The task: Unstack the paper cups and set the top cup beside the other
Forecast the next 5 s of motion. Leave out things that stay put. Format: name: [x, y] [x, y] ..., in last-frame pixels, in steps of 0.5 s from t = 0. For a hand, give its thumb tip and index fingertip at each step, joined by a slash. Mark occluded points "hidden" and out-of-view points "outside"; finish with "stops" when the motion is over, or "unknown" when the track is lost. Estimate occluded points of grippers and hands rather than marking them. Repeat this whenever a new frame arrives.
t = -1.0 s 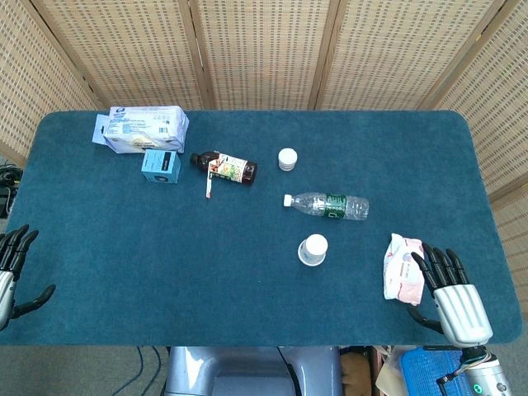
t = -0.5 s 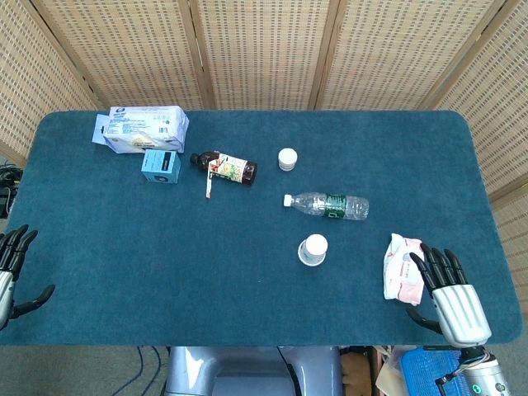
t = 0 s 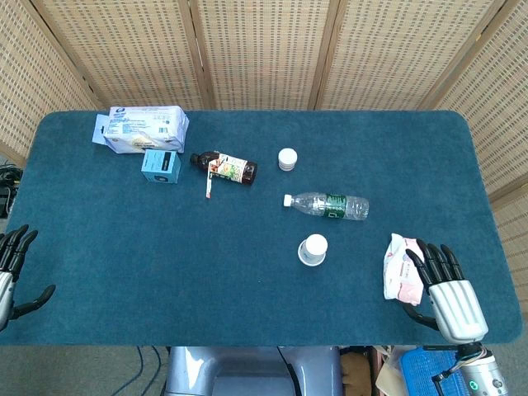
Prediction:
right robot hand: [404, 304]/[407, 250] [368, 283]/[356, 239] [341, 271]/[326, 229] [325, 263]/[310, 223] [320, 262]/[305, 224] stops

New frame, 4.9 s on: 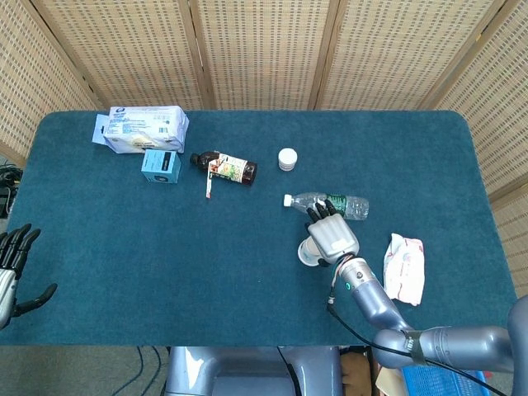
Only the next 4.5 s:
white paper cup: [313, 250] [313, 250] [313, 250] [313, 246] [315, 229] [342, 220] [349, 238] [350, 253] stops
right robot hand: [319, 261]/[305, 224] [318, 260]/[305, 224] [318, 257]/[305, 224] [317, 255]/[302, 222] [323, 241]/[303, 206] [351, 233]/[333, 194] [355, 247]/[346, 211] [356, 261]/[351, 228] [367, 266]/[359, 222] [373, 270]/[363, 218]

